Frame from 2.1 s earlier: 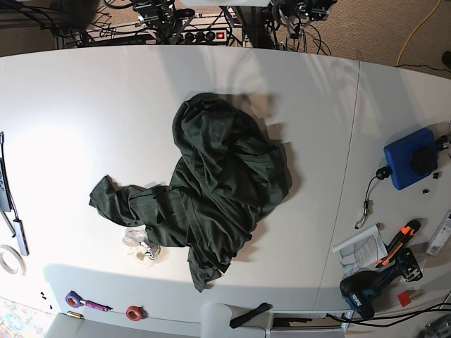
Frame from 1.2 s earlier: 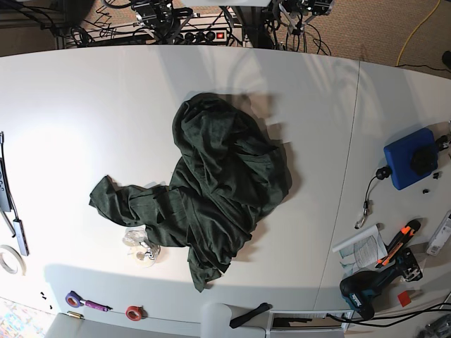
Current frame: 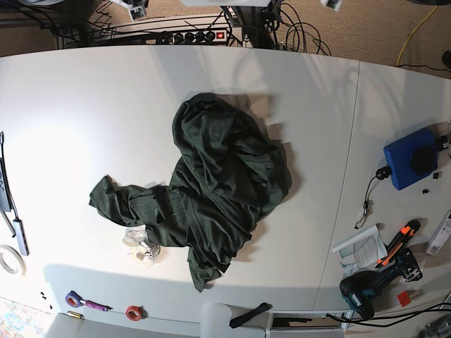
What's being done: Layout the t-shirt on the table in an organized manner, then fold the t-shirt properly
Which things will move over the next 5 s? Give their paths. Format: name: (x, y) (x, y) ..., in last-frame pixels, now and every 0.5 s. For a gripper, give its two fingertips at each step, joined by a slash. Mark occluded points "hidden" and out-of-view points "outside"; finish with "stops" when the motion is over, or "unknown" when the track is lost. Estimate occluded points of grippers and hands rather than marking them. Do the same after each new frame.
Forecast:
robot's left gripper: outside (331, 8)/(330, 8) (312, 42)/(312, 41) (329, 109)/(328, 108) (336, 136)/(324, 126) (323, 141)/(302, 125) (323, 141)/(302, 125) (323, 141)/(302, 125) (320, 144)/(298, 129) (310, 174)/(292, 168) (289, 186)/(272, 182)
robot's right gripper: outside (100, 25)/(100, 26) (94, 73)/(93, 73) (87, 114)/(87, 114) (126, 123)/(125, 124) (157, 108)/(135, 120) (195, 102)/(172, 120) (206, 115)/(182, 132) (199, 115)/(198, 116) (202, 101)/(200, 102) (201, 100)/(200, 101)

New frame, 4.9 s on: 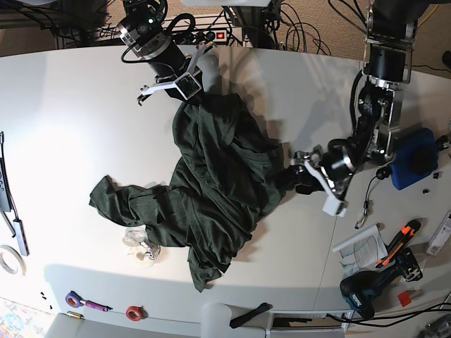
dark green t-shirt: (209, 188) (209, 189) (213, 199) (261, 217) (345, 225) (377, 243) (372, 241) (368, 240) (365, 239) (362, 236) (362, 236)
robot's left gripper: (299, 193)/(282, 189) (269, 181)/(265, 180) (280, 224)/(279, 224) (337, 279)/(336, 278) outside outside outside outside outside outside outside
robot's right gripper: (201, 100)/(200, 101) (201, 100)/(200, 101) (213, 121)/(212, 121) (303, 139)/(302, 141) (341, 137)/(341, 138) (324, 157)/(324, 157) (299, 177)/(279, 193) (308, 195)/(292, 208) (316, 231)/(303, 245) (313, 231)/(296, 248) (337, 214)/(319, 235)

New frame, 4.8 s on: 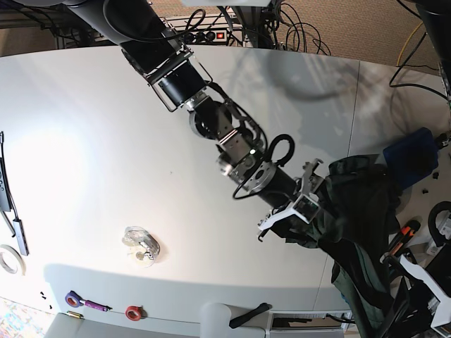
dark green t-shirt: (362, 236) (362, 236) (362, 236) (361, 236) (361, 236) (360, 237) (372, 236) (355, 227) (336, 215) (314, 199) (300, 189)
robot's left gripper: outside outside outside outside outside outside outside outside (259, 300)/(258, 299) (203, 280)/(202, 279) (175, 250)/(174, 249)
robot's right gripper: (330, 216)/(313, 237) (345, 204)/(325, 230) (341, 216)/(319, 240) (332, 218)/(311, 242) (328, 228)/(327, 228) (347, 206)/(346, 207) (409, 141)/(408, 142) (401, 144)/(401, 145) (378, 131)/(378, 131) (314, 135)/(313, 136) (301, 105)/(300, 106)

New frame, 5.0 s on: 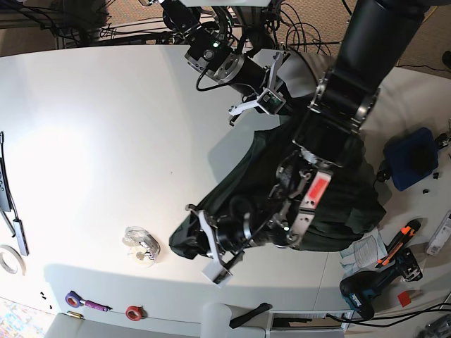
dark green t-shirt: (300, 189) (290, 183) (273, 181) (247, 176) (239, 173) (237, 173) stops
robot's left gripper: (175, 250)/(174, 249) (153, 226)/(152, 225) (158, 241)/(158, 240) (146, 243)/(146, 242) (155, 236)/(154, 234) (163, 244)/(151, 227) (182, 251)/(182, 251) (248, 191)/(248, 191) (249, 180)/(249, 180) (250, 183)/(249, 182) (248, 187)/(247, 187)
robot's right gripper: (301, 105)/(300, 106) (284, 91)/(284, 92) (240, 101)/(239, 101) (180, 91)/(179, 91) (184, 74)/(184, 74) (193, 76)/(172, 86) (188, 134)/(169, 142) (196, 190)/(195, 190) (149, 187)/(149, 187) (89, 185)/(89, 185) (159, 165)/(159, 165)

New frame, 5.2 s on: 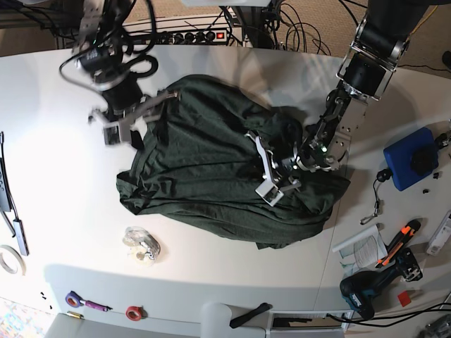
dark green t-shirt: (234, 170) (233, 169) (235, 175) (206, 175) (202, 173) (202, 173) (202, 173) (202, 173) (200, 174) (207, 184) (216, 195)
robot's left gripper: (240, 180)/(240, 179) (244, 181)/(235, 172) (243, 182)/(235, 173) (296, 210)/(288, 202) (309, 173)/(292, 159) (306, 178)/(290, 157) (298, 168)/(285, 147) (290, 180)/(289, 179) (301, 249)/(300, 249) (343, 325)/(342, 324) outside
robot's right gripper: (169, 135)/(148, 139) (178, 102)/(160, 100) (181, 125)/(179, 125) (123, 117)/(121, 116) (117, 120)/(116, 120) (117, 120)/(116, 120) (117, 120)/(116, 120) (118, 120)/(116, 119) (118, 119)/(117, 118) stops

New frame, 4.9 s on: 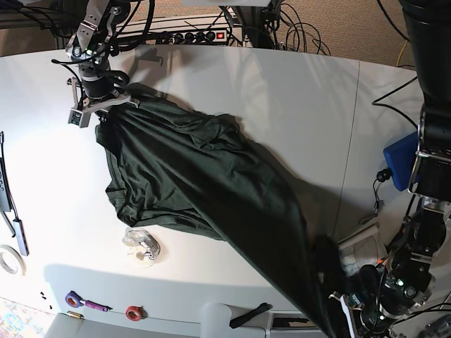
dark green t-shirt: (217, 196) (213, 192) (210, 187) (206, 183) (206, 183) (206, 183) (206, 183) (204, 183) (209, 184) (218, 192) (237, 183)
robot's left gripper: outside (341, 321)/(340, 320) (302, 306)/(301, 306) (335, 296)/(318, 287) (357, 234)/(341, 225) (329, 254)/(315, 244) (336, 255)/(323, 245) (305, 251)/(305, 250) (343, 257)/(343, 257) (376, 255)/(375, 254) (373, 158)/(373, 157)

